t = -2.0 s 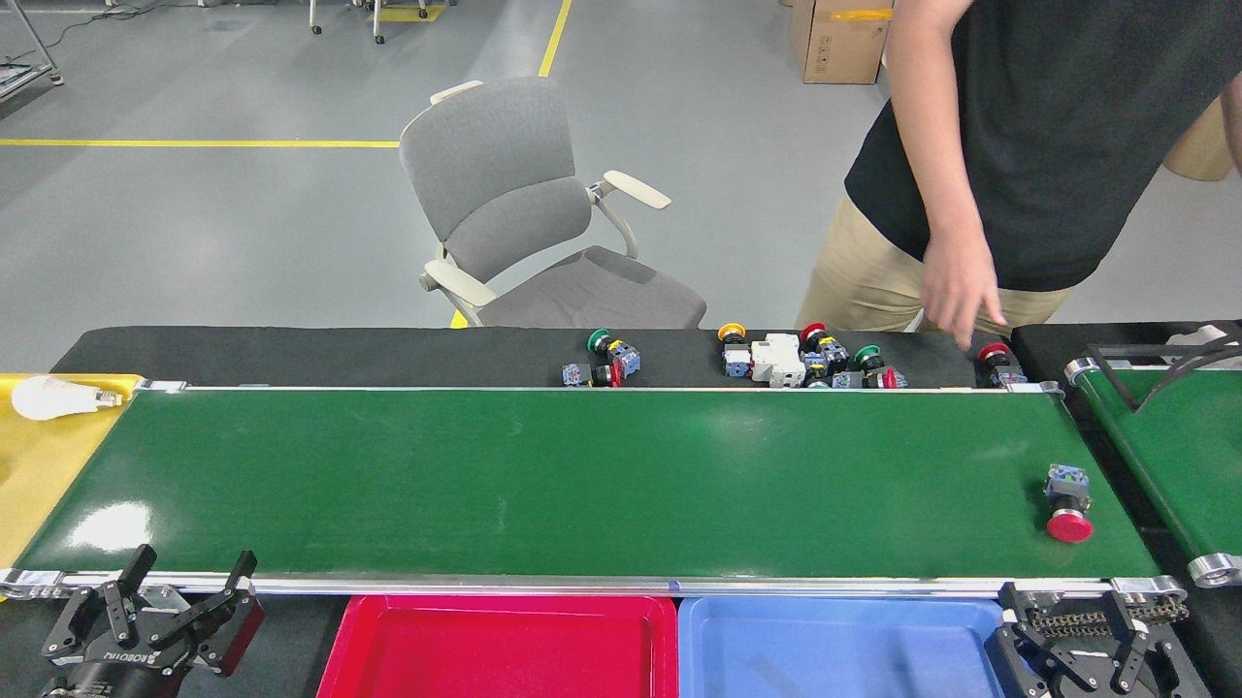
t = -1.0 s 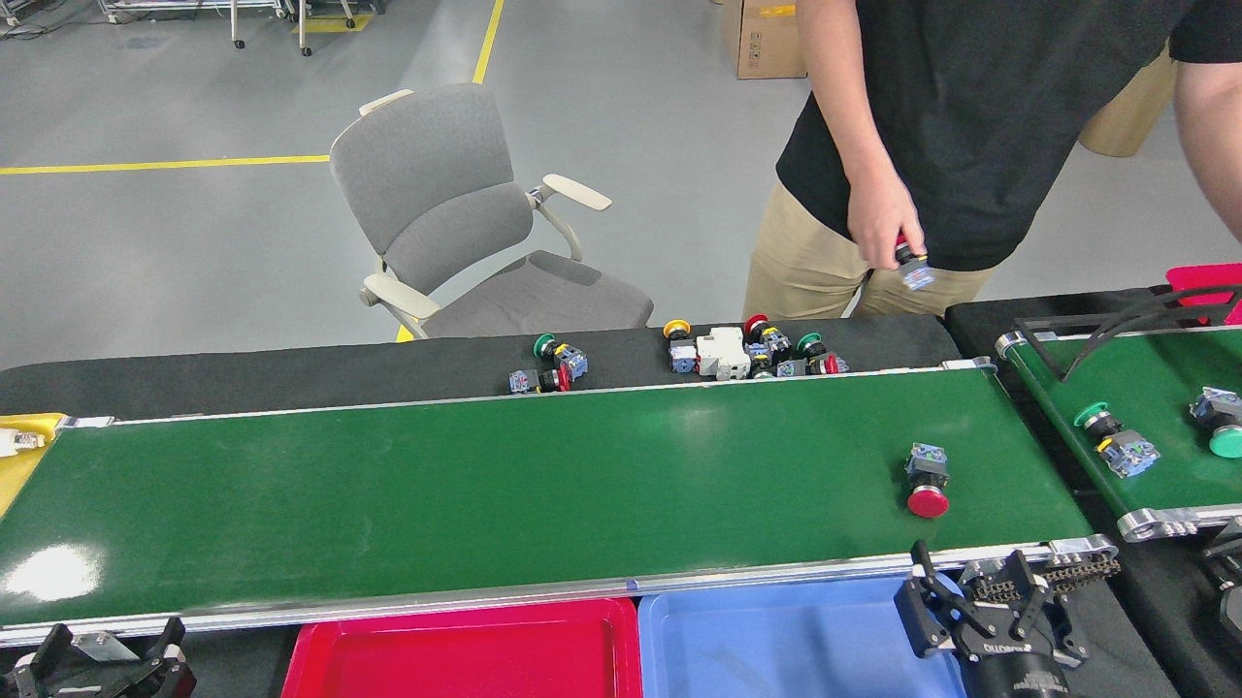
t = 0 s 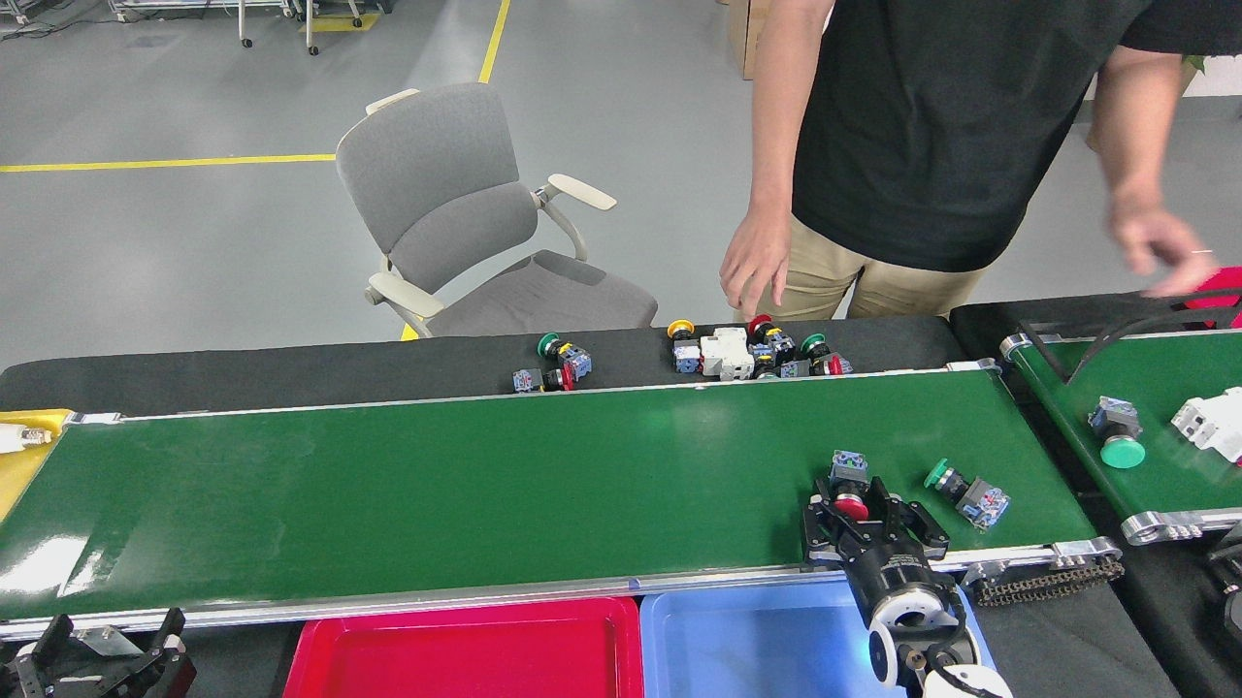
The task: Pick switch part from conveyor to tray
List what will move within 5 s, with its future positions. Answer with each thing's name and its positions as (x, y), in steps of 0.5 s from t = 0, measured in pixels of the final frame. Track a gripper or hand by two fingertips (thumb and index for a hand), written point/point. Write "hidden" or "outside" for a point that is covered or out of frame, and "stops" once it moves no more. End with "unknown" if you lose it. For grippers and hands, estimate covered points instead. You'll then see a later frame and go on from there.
red push-button switch: (848, 485) (735, 501) hidden hidden hidden hidden hidden hidden hidden hidden hidden
green push-button switch: (966, 494) (920, 496) (899, 506) (830, 502) (795, 508) (753, 508) (665, 543) (543, 694) hidden hidden hidden
green push-button switch: (1118, 432) (992, 451) (974, 465) (906, 458) (874, 463) (835, 467) (794, 469) (752, 471) (702, 473) (664, 477) (624, 479)
white circuit breaker: (1213, 423) (1165, 426) (1140, 444) (1026, 470) (967, 509) (922, 514) (877, 515) (831, 520) (782, 520) (739, 524) (697, 527)
red push-button switch: hidden hidden hidden (1195, 407) (1154, 415) (1102, 421) (1009, 448) (952, 461) (902, 460) (866, 465) (826, 468)
green push-button switch: (765, 361) (759, 361) (791, 361) (974, 285) (1214, 413) (1190, 434) (1130, 434) (1019, 473) (964, 469) (928, 475) (890, 477)
red push-button switch: (770, 335) (789, 330) (815, 356) (985, 256) (1211, 368) (1193, 403) (1138, 403) (1094, 417) (987, 454) (955, 460) (917, 462)
green push-button switch: (817, 353) (826, 353) (893, 343) (1100, 229) hidden (1236, 374) (1194, 383) (1147, 391) (1088, 386) (1064, 402) (1001, 421)
red push-button switch: (811, 366) (852, 361) (905, 361) (1110, 252) hidden hidden (1238, 388) (1219, 401) (1154, 396) (1115, 406) (1057, 430)
white circuit breaker: (726, 353) (722, 353) (743, 355) (720, 353) (726, 353) (732, 353) (891, 301) hidden (1238, 376) (1217, 390) (1182, 396)
yellow push-button switch: (685, 345) (681, 345) (702, 347) (677, 345) (685, 345) (689, 347) (686, 346) (688, 347) (675, 345) (684, 345) (716, 344)
red push-button switch: (543, 380) (540, 382) (561, 378) (536, 382) (543, 380) (547, 380) (544, 380) (547, 380) (536, 382) (557, 380) (577, 377)
human hand on the left: (780, 302)/(747, 318) (808, 323)/(764, 340) (811, 370)/(768, 377) (1004, 249)/(981, 284) (1165, 334)/(1213, 379) (758, 283)/(721, 307) (895, 256)/(875, 304) (895, 271)/(885, 301) (605, 336)/(532, 348) (585, 357)/(521, 390) (607, 354)/(548, 389)
human hand on the right: (1139, 268)/(1161, 293) (852, 349)/(873, 365) (899, 349)/(927, 372) (1073, 213)/(1127, 252) outside (928, 262)/(933, 289) (942, 263)/(960, 292) outside (1062, 256)/(1083, 260) (789, 272)/(806, 302) (703, 362)/(723, 370)
robot's left gripper: (80, 624)/(181, 622) (80, 623)/(182, 621) (94, 603)/(193, 602) (87, 631)/(187, 629) stops
robot's right gripper: (856, 482)/(840, 483) (746, 486)/(731, 494) (602, 602)/(562, 696) (1021, 615)/(942, 618) (918, 521)/(839, 537) (792, 497)/(732, 518) (696, 517)/(694, 518) (595, 602)/(553, 695) (910, 611)/(832, 628) (891, 526)/(813, 557) (762, 527)/(702, 577)

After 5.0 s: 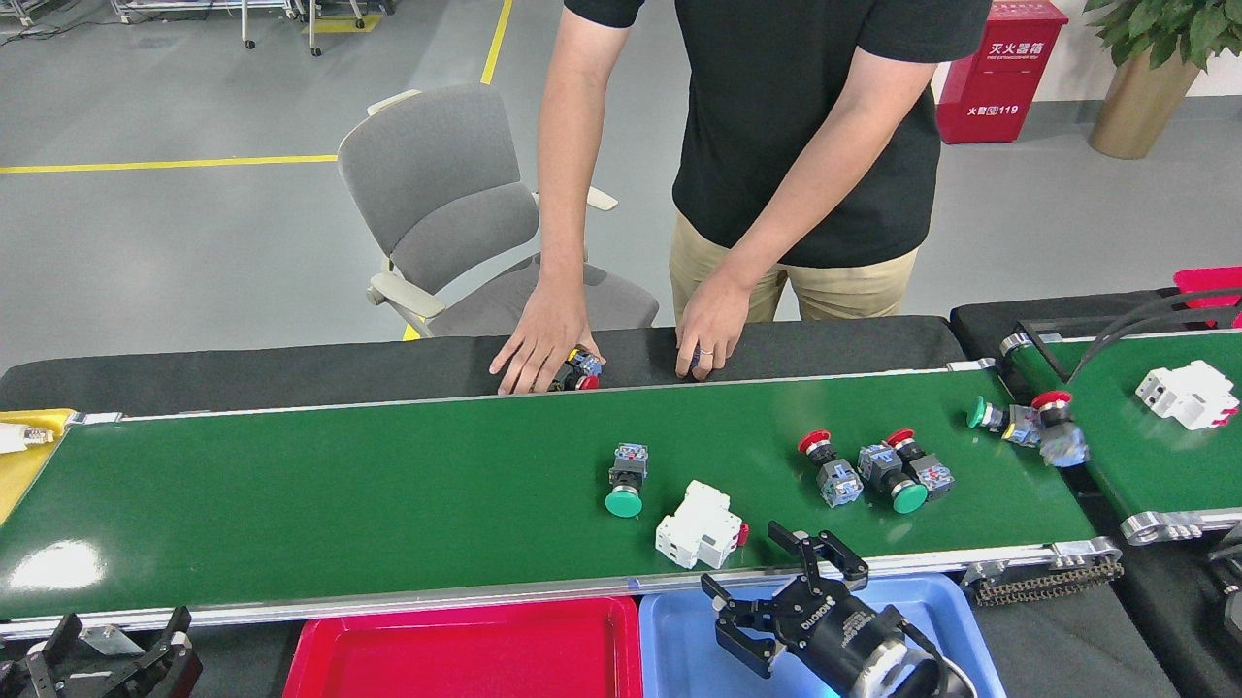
green push-button switch: (627, 479) (588, 481) (550, 483) (486, 490) (429, 498) (386, 499) (394, 494) (500, 608) (553, 665) (546, 669) (515, 684)
white circuit breaker: (701, 527) (654, 516) (633, 521) (805, 589) (868, 651) (902, 662) (926, 664) (959, 679) (970, 688) (965, 686) (934, 678)
red push-button switch: (829, 467) (792, 473) (754, 475) (691, 477) (636, 480) (593, 481) (574, 480) (569, 477) (547, 473) (496, 474) (422, 485)
green push-button switch: (893, 477) (854, 483) (816, 485) (753, 485) (697, 486) (654, 488) (634, 490) (627, 490) (603, 487) (550, 487) (478, 495)
red push-button switch: (920, 461) (883, 469) (845, 471) (782, 471) (728, 473) (685, 474) (665, 477) (660, 479) (638, 477) (587, 477) (515, 484)
green push-button switch: (1003, 421) (974, 428) (940, 430) (879, 427) (825, 425) (784, 427) (768, 431) (763, 434) (742, 423) (676, 417) (607, 418)
red push-button switch: (1060, 429) (1026, 445) (990, 448) (928, 442) (873, 441) (831, 444) (813, 451) (808, 447) (789, 440) (738, 434) (624, 618)
white circuit breaker: (1186, 396) (1141, 405) (1095, 411) (1022, 420) (965, 424) (925, 428) (914, 440) (921, 458) (902, 463) (851, 461) (779, 454)
yellow push-button switch: (695, 351) (985, 258) (1192, 407) (1114, 398) (1038, 417) (986, 431) (973, 446) (979, 468) (960, 475) (907, 471) (835, 462)
red push-button switch: (569, 380) (689, 343) (790, 315) (1030, 229) (1120, 311) (1125, 381) (1098, 421) (1033, 452) (1011, 461) (959, 455) (884, 445)
green push-button switch: (578, 359) (697, 322) (800, 293) (1023, 209) (1150, 278) (1172, 348) (1162, 390) (1178, 424) (1177, 442) (1063, 448) (954, 439)
red push-button switch: hidden (673, 349) (773, 320) (1011, 245) (1154, 329) (1190, 398) (1181, 440) (1183, 479) (1135, 537) (1080, 536) (999, 518)
human hand on the left: (598, 357)/(540, 392) (716, 316)/(656, 362) (823, 285)/(757, 332) (1014, 180)/(1001, 270) (1112, 259)/(1097, 329) (917, 274)/(897, 304) (808, 259)/(788, 273) (865, 260)/(845, 276) (887, 269)/(865, 287) (880, 265)/(859, 282) (855, 197)/(838, 210)
human hand on the right: (681, 370)/(701, 376) (983, 259)/(1006, 287) (1192, 325)/(1227, 335) (1034, 204)/(1061, 232) (1153, 265)/(1183, 301) (1110, 279)/(1126, 301) (1059, 288)/(1066, 299) (1094, 315)/(1115, 323) (1118, 326)/(1137, 333) (1112, 322)/(1129, 330) outside
robot's left gripper: (89, 622)/(188, 619) (88, 615)/(188, 612) (90, 615)/(189, 612) (189, 592)/(278, 606) (323, 549)/(401, 574) (359, 498)/(432, 516) (380, 489)/(385, 490) (477, 582)/(531, 646) (377, 535)/(452, 563) (297, 544)/(379, 555) (304, 536)/(386, 549)
robot's right gripper: (769, 529)/(709, 579) (686, 492)/(630, 536) (629, 519)/(624, 523) (797, 559)/(771, 580) (962, 576)/(877, 588) (891, 478)/(808, 487) (823, 464)/(747, 474) (826, 442)/(751, 451) (785, 427)/(765, 431) (739, 418)/(734, 420) (605, 546)/(534, 612)

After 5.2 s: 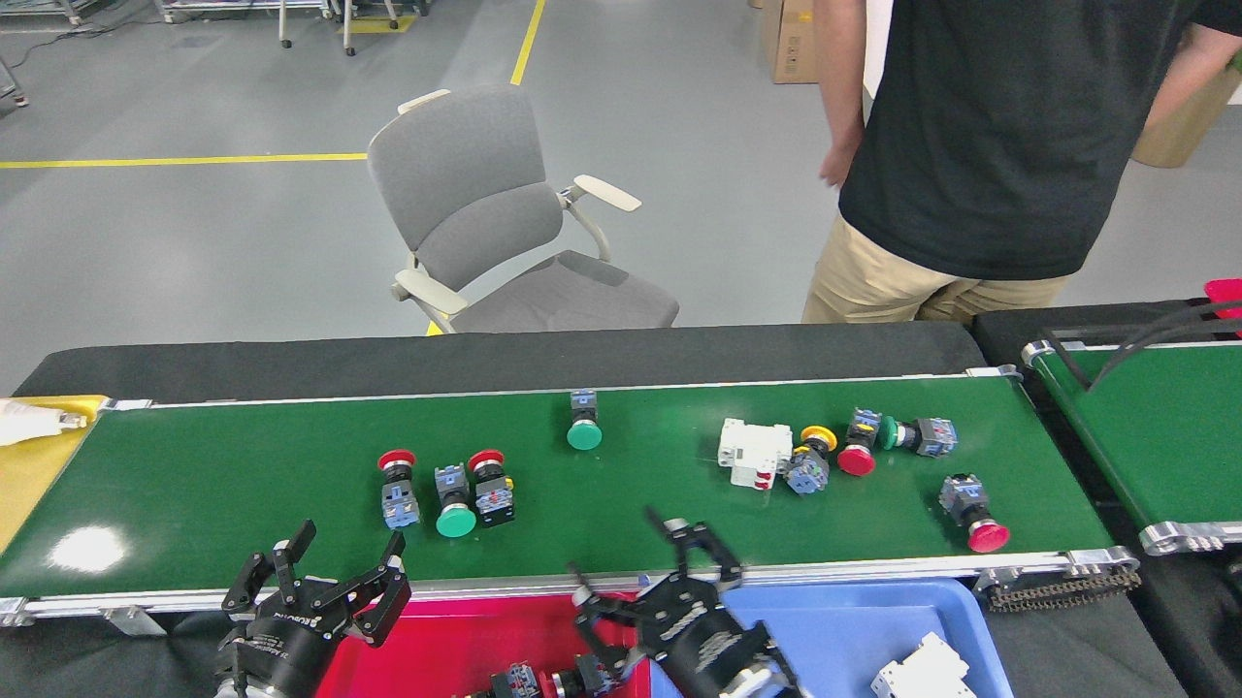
green push-button switch: (505, 688) (474, 696) (484, 693) (502, 691) (503, 693) hidden hidden hidden hidden hidden hidden
white circuit breaker: (924, 675) (876, 662) (891, 665) (917, 671) (919, 673) (888, 664) (865, 655) (860, 649) (864, 649) (871, 655) (875, 659)
red push-button switch: (398, 489) (303, 515) (300, 517) (395, 558) (463, 655) (427, 659) (405, 668) (400, 669) (402, 668) (409, 666) (417, 663)
green push-button switch: (454, 498) (365, 509) (359, 483) (402, 495) (365, 497) (282, 521) (203, 544) (150, 552) (122, 544) (179, 563) (328, 646)
red push-button switch: (491, 487) (402, 506) (395, 505) (447, 508) (411, 510) (327, 532) (251, 552) (198, 558) (168, 552) (208, 588) (320, 679)
green push-button switch: (584, 419) (496, 429) (472, 429) (455, 425) (414, 429) (332, 448) (258, 467) (208, 476) (170, 480) (137, 483) (95, 487)
red push-button switch: (586, 679) (557, 680) (568, 678) (586, 675) (586, 678) (572, 690) (557, 695) (551, 696) (553, 696) stops
white circuit breaker: (755, 452) (667, 451) (642, 455) (622, 458) (580, 460) (504, 471) (434, 483) (384, 492) (344, 497) (307, 501) (264, 506)
yellow push-button switch: (811, 459) (723, 455) (696, 459) (676, 464) (635, 468) (558, 476) (489, 486) (440, 494) (400, 499) (363, 503) (320, 508)
red push-button switch: (860, 442) (770, 432) (745, 438) (729, 445) (688, 448) (614, 451) (545, 459) (497, 466) (459, 471) (422, 476) (381, 481)
green push-button switch: (918, 436) (827, 422) (804, 429) (789, 439) (749, 442) (674, 443) (606, 448) (559, 453) (521, 459) (487, 463) (448, 469)
red push-button switch: (972, 512) (880, 495) (855, 501) (798, 526) (600, 615) (539, 662) (520, 669) (516, 670) (518, 666) (525, 665) (531, 664)
robot's left gripper: (323, 529)/(404, 544) (264, 554)/(346, 555) (289, 520)/(298, 519) (408, 596)/(424, 607) (406, 648)/outside (213, 634)/(303, 627) (198, 609)/(289, 603) (150, 578)/(240, 563) (118, 555)/(197, 533) (176, 547)/(200, 543) (339, 672)/outside
robot's right gripper: (645, 518)/(570, 576) (947, 560)/(856, 557) (881, 499)/(823, 500) (838, 491)/(829, 491) (639, 565)/(576, 639) (800, 539)/(721, 571) (990, 575)/(897, 573) (994, 569)/(900, 567) (986, 534)/(893, 533) stops

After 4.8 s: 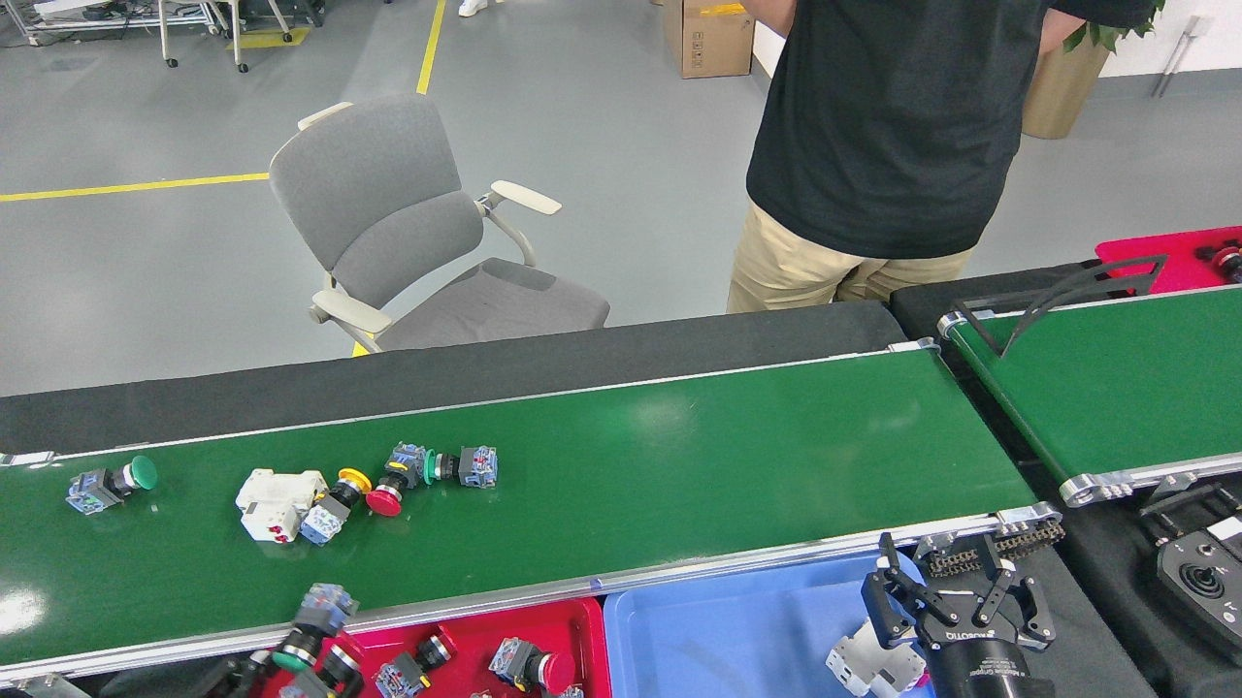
white circuit breaker: (875, 659) (873, 659) (868, 655) (847, 646) (835, 637) (826, 631) (835, 635) (862, 648) (872, 652) (876, 653) (910, 672)
red push-button switch: (413, 663) (424, 661) (419, 663) (401, 672) (390, 676) (383, 679) (390, 676) (415, 665) (422, 663) (426, 663) (461, 646)
green push-button switch: (314, 624) (357, 693) hidden hidden hidden hidden hidden hidden hidden (361, 696) (401, 691)
green push-button switch: (111, 485) (62, 492) (16, 502) hidden hidden hidden hidden hidden hidden hidden hidden
red push-button switch: (563, 694) (559, 694) (553, 694) (540, 696) (530, 696) (524, 696) (530, 696) (549, 694) (556, 694) (560, 694) (589, 691)
white circuit breaker: (279, 504) (231, 511) (179, 521) (100, 546) (45, 556) (8, 561) (43, 547) (275, 528) (553, 600) (679, 627) (744, 643)
yellow push-button switch: (336, 506) (286, 513) (234, 523) (157, 549) (109, 549) (78, 534) (68, 521) (96, 489) (63, 491) (23, 494) (50, 458)
red push-button switch: (396, 479) (350, 484) (302, 494) (224, 517) (158, 538) (102, 557) (97, 549) (128, 513) (91, 516) (48, 521) (70, 484)
green push-button switch: (462, 467) (417, 473) (370, 483) (296, 503) (232, 521) (173, 536) (154, 532) (168, 503) (152, 509) (111, 513) (129, 480)
red push-button switch: (528, 665) (537, 663) (532, 663) (513, 670) (501, 672) (494, 673) (503, 671) (527, 663) (532, 663) (537, 661) (569, 651)
robot's left gripper: (304, 640)/(354, 669) (295, 677)/outside (60, 670)/(165, 659) outside/(101, 603) (4, 600)/(99, 582) outside/(25, 566) (19, 563)/(34, 558) (271, 552)/(283, 557) (568, 613)/(582, 627) (662, 616)/(741, 683) (390, 538)/(476, 558)
robot's right gripper: (983, 540)/(891, 539) (969, 552)/(878, 553) (946, 541)/(857, 546) (939, 542)/(850, 548) (937, 551)/(849, 557) (926, 542)/(839, 551) (914, 501)/(828, 510) (940, 481)/(850, 488) (994, 470)/(899, 473) (992, 499)/(898, 502) (1025, 528)/(929, 527)

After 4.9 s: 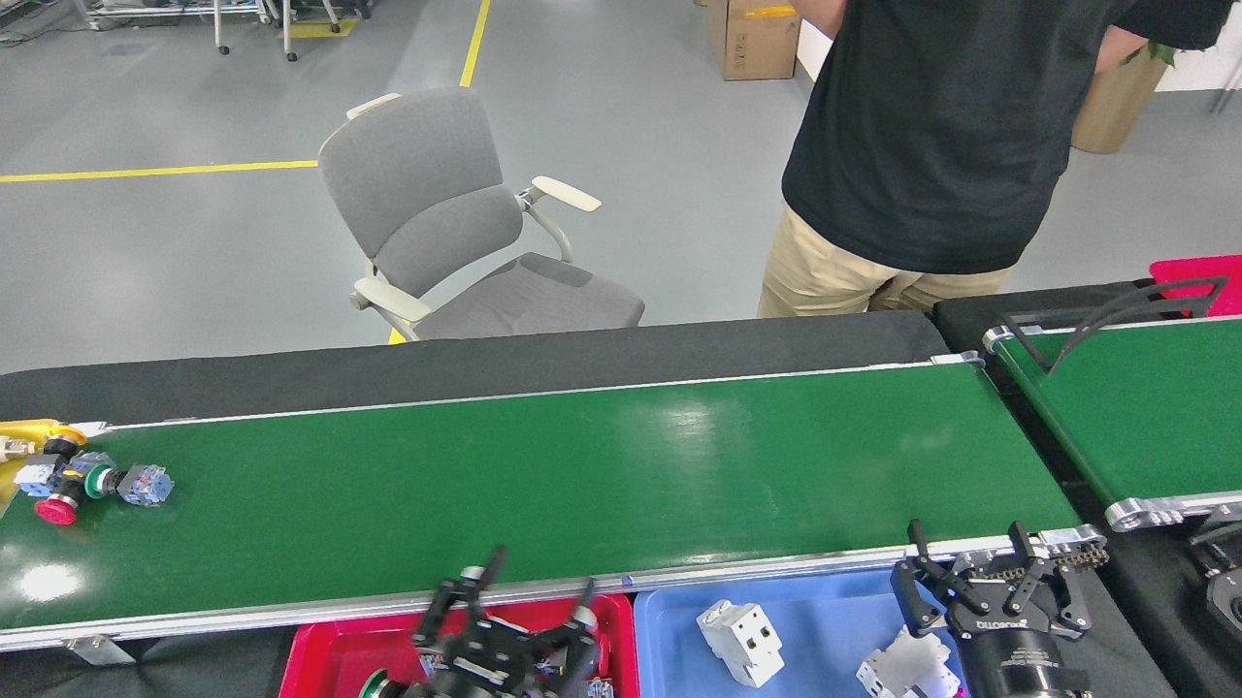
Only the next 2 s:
white circuit breaker: (906, 669) (923, 683) (927, 687) (920, 684) (918, 683)
green push-button switch: (396, 692) (416, 687) (420, 686) (412, 689) (409, 690)
white circuit breaker: (739, 642) (758, 648) (763, 651) (755, 650) (753, 650)
yellow push-button switch: (49, 461) (55, 446) (58, 438) hidden hidden
red push-button switch: (72, 489) (65, 471) (37, 482) (6, 506) (2, 508)
green push-button switch: (130, 485) (124, 466) (90, 462) (41, 475) (21, 481)
robot's left gripper: (527, 560)/(609, 597) (137, 605)/(234, 612) (124, 632)/(219, 638) (130, 619)/(224, 625) (129, 617)/(224, 623)
robot's right gripper: (1011, 527)/(916, 528) (1033, 571)/(936, 570) (1029, 584)/(930, 578) (1027, 594)/(929, 588) (1011, 592)/(919, 590)

